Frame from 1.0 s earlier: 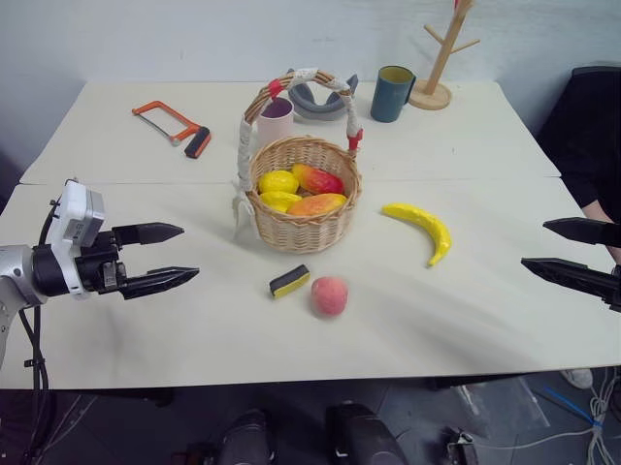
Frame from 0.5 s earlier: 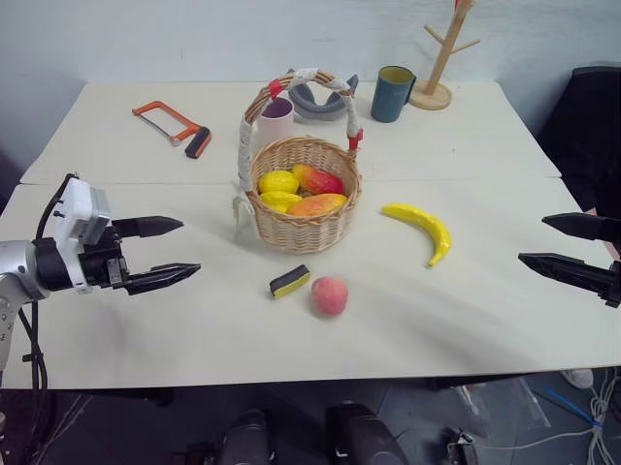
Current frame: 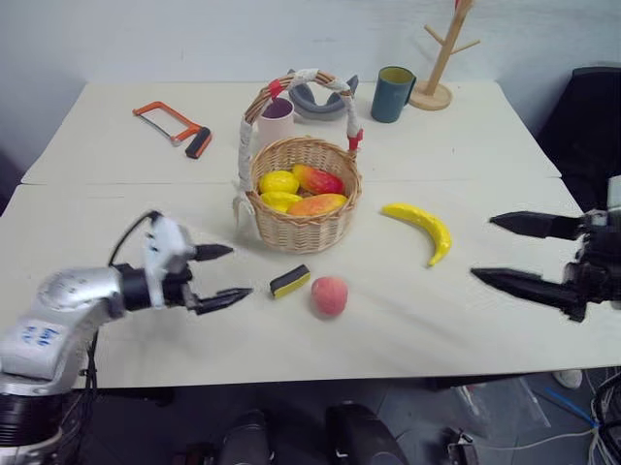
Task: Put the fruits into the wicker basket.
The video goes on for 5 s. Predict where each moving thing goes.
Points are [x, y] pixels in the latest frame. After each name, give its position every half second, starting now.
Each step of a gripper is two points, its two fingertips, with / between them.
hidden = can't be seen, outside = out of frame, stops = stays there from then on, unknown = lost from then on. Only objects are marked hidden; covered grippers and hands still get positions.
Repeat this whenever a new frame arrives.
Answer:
yellow and black sponge: [290, 281] [290, 281] [263, 276] [162, 264] [178, 268] hidden hidden hidden hidden [168, 270] [167, 271]
pink peach: [329, 295] [329, 295] [329, 295] [329, 295] [329, 295] [328, 295] [325, 271] [321, 176] [311, 179] [300, 181] [299, 181]
left gripper: [234, 250]/[253, 290] [273, 263]/[292, 294] [254, 272]/[268, 284] [155, 259]/[173, 270] [179, 251]/[199, 277] [253, 271]/[252, 317] [264, 259]/[265, 304] [259, 225]/[266, 268] [270, 221]/[278, 264] [283, 214]/[290, 258] [282, 209]/[289, 252]
right gripper: [489, 220]/[471, 270] [433, 244]/[420, 302] [421, 243]/[409, 300] [400, 250]/[390, 302] [384, 252]/[373, 299] [337, 263]/[327, 303] [325, 255]/[312, 288] [341, 162]/[317, 195] [409, 178]/[377, 203] [461, 201]/[424, 217] [437, 219]/[409, 233]

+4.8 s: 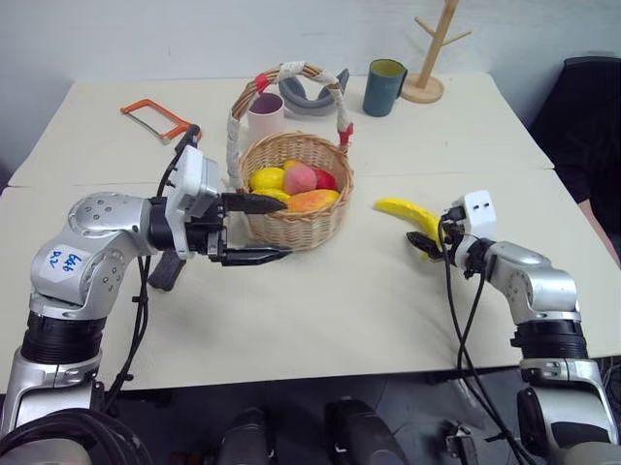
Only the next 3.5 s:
pink peach: [300, 181] [297, 181] [301, 180] [295, 183] [292, 181] [298, 173] [356, 168] [446, 202]
yellow banana: [419, 220] [412, 222] [310, 150] [295, 162] [288, 164] [293, 156] [354, 156] [441, 204]
wicker fruit basket: [294, 178] [291, 178] [294, 177] [288, 178] [285, 175] [290, 166] [352, 159] [445, 198]
left gripper: [287, 206]/[293, 251] [275, 212]/[282, 254] [271, 207]/[278, 250] [267, 207]/[276, 249] [268, 204]/[279, 246] [275, 202]/[285, 245] [283, 201]/[292, 244] [303, 196]/[309, 239]
right gripper: [441, 217]/[407, 234] [430, 223]/[413, 231] [338, 148]/[318, 160] [360, 143]/[336, 158] [361, 134]/[338, 149] [354, 134]/[340, 143] [407, 139]/[399, 145] [492, 195]/[481, 201]

